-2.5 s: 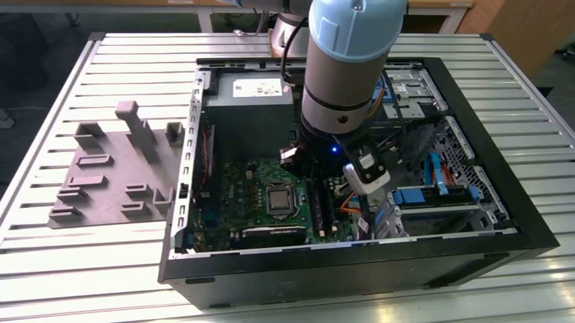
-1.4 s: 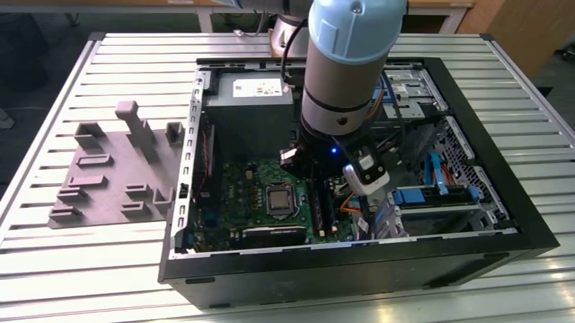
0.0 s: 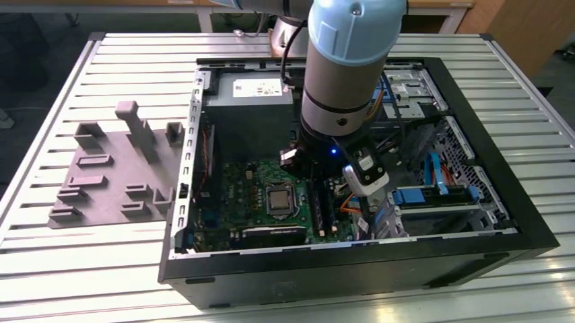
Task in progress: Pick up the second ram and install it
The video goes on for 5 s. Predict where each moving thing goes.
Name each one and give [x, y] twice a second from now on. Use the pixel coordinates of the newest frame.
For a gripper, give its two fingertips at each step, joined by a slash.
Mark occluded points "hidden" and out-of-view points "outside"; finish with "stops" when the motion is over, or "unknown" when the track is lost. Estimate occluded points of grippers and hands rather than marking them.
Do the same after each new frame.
gripper: [317, 188]/[316, 188] [319, 188]/[314, 188] [321, 187]/[312, 188] [322, 182]/[313, 183] [324, 178]/[315, 179] [323, 178]/[314, 179] [319, 178]/[318, 178] stops

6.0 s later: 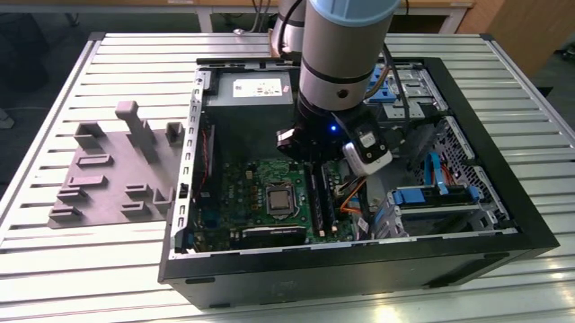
gripper: [316, 173]/[315, 173] [315, 170]/[315, 170] [315, 167]/[314, 167] [315, 165]/[315, 165] [315, 163]/[315, 163] stops

